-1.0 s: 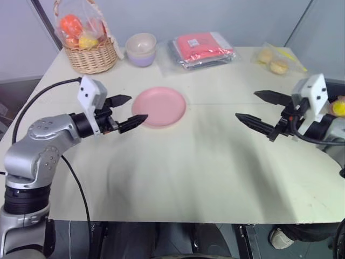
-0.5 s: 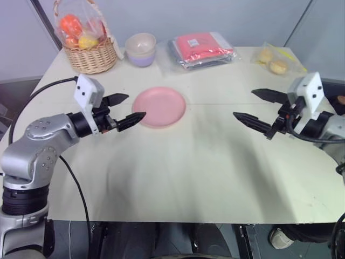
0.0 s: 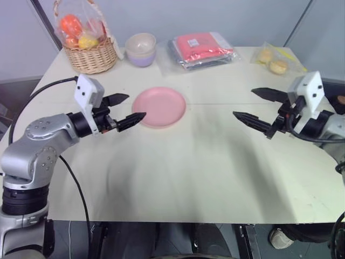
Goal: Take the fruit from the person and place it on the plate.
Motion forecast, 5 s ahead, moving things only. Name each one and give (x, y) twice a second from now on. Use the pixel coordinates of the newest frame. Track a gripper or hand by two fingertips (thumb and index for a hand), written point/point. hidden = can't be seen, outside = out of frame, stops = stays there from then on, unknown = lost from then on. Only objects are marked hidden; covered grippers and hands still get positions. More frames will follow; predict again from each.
yellow banana: hidden hidden (236, 26) (208, 37) (198, 42) (198, 40) (195, 40) (169, 58) (144, 85) (141, 106) (147, 115)
left gripper: (129, 96)/(146, 113) (129, 96)/(146, 113) (130, 96)/(147, 113) (131, 95)/(149, 113) (132, 94)/(150, 112) (131, 94)/(149, 112) (130, 94)/(148, 112) (114, 98)/(134, 115) (96, 105)/(118, 119) (96, 106)/(119, 121) (99, 106)/(121, 121)
right gripper: (251, 90)/(233, 112) (252, 91)/(233, 112) (247, 83)/(227, 106) (235, 61)/(210, 89) (218, 23)/(190, 60) (191, 23)/(172, 54) (182, 29)/(176, 50) (169, 52)/(156, 61) (146, 81)/(133, 86) (143, 93)/(131, 104) (152, 78)/(137, 103)
human hand: outside outside (240, 28)/(232, 15) (213, 39)/(206, 28) (205, 42)/(195, 33) (207, 40)/(196, 31) (205, 39)/(193, 30) outside outside outside outside

